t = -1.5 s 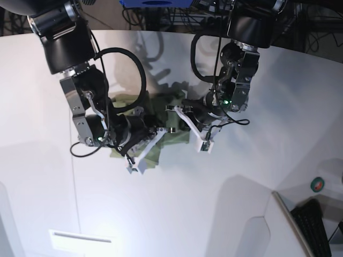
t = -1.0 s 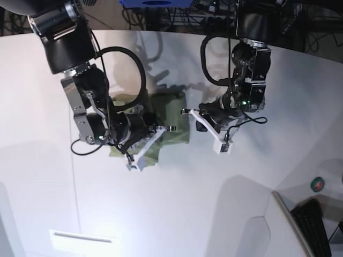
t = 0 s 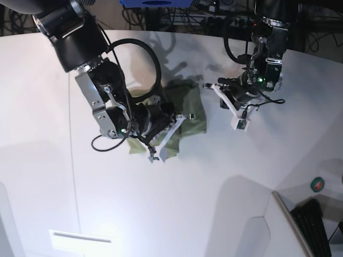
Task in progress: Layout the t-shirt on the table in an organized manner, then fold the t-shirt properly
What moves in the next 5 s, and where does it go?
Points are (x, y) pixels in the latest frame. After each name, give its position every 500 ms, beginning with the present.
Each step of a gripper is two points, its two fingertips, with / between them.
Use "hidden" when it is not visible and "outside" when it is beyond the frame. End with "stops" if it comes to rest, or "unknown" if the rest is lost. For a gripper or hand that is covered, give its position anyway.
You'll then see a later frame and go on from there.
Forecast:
robot's left gripper: (222, 106)/(222, 106) (212, 112)/(212, 112) (198, 118)/(198, 118) (198, 119)/(198, 119) (201, 116)/(201, 116) (222, 118)/(222, 118) (274, 114)/(274, 114) (314, 100)/(314, 100) (323, 86)/(323, 86) (318, 84)/(318, 84) (278, 83)/(277, 83)
robot's right gripper: (176, 123)/(173, 123) (175, 122)/(173, 122) (175, 123)/(173, 123) (176, 123)/(174, 123) (181, 119)/(178, 119) (181, 117)/(169, 117) (190, 135)/(170, 135) (179, 159)/(161, 158) (176, 134)/(176, 134) (209, 130)/(209, 130) (89, 159)/(88, 159)

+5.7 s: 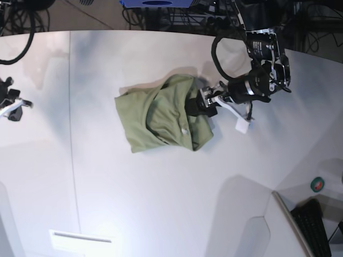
green t-shirt: (163, 114) (153, 117) (153, 125) (148, 110) (133, 105) (118, 100) (110, 94) (112, 87) (117, 88) (124, 88) (124, 88)
robot's left gripper: (212, 106)/(190, 113) (186, 114)/(164, 124) (181, 128)/(178, 128) (170, 131)/(168, 129) (126, 149)/(125, 146) (127, 120)/(128, 116) (127, 118)/(128, 115) (115, 121)/(116, 107) (117, 168)/(108, 137) (153, 182)/(135, 154) (217, 107)/(217, 106)
robot's right gripper: (16, 122)/(16, 122) (16, 117)/(15, 116) (5, 101)/(4, 101) (13, 91)/(13, 91) (20, 82)/(20, 82) (39, 115)/(38, 115) (73, 111)/(73, 111) (80, 99)/(79, 99) (86, 83)/(86, 83) (102, 69)/(102, 69) (50, 68)/(50, 68)

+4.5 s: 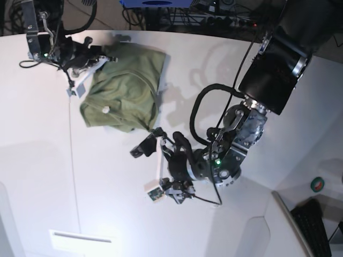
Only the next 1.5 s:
robot's left gripper: (153, 182)/(135, 154) (217, 107)/(217, 106) (220, 7)/(220, 7) outside
robot's right gripper: (102, 69)/(102, 69) (50, 68)/(50, 68) outside outside

